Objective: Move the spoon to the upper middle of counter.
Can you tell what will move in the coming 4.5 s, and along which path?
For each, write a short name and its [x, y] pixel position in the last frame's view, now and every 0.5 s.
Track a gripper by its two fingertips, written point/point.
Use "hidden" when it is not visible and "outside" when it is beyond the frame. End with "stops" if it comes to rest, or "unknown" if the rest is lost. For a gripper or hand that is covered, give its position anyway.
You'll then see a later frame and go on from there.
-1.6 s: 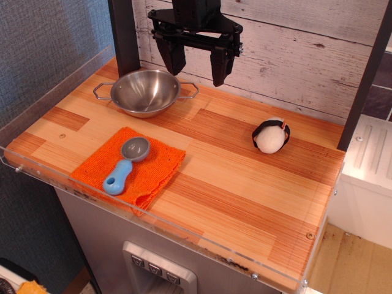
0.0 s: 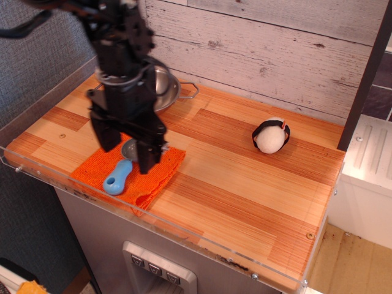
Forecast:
grey spoon with blue handle: [126, 165] [126, 165] [126, 165] [132, 159] [162, 128] [190, 105] [208, 115] [199, 124] stops
black robot gripper: [108, 151]/[146, 173] [105, 163]/[140, 180] [102, 175]/[134, 188] [106, 179]/[134, 188] [139, 148]/[164, 156] [169, 125]/[191, 131] [189, 132]/[209, 138] [175, 132]/[205, 142] [158, 115]/[197, 129] [140, 113]/[181, 126]

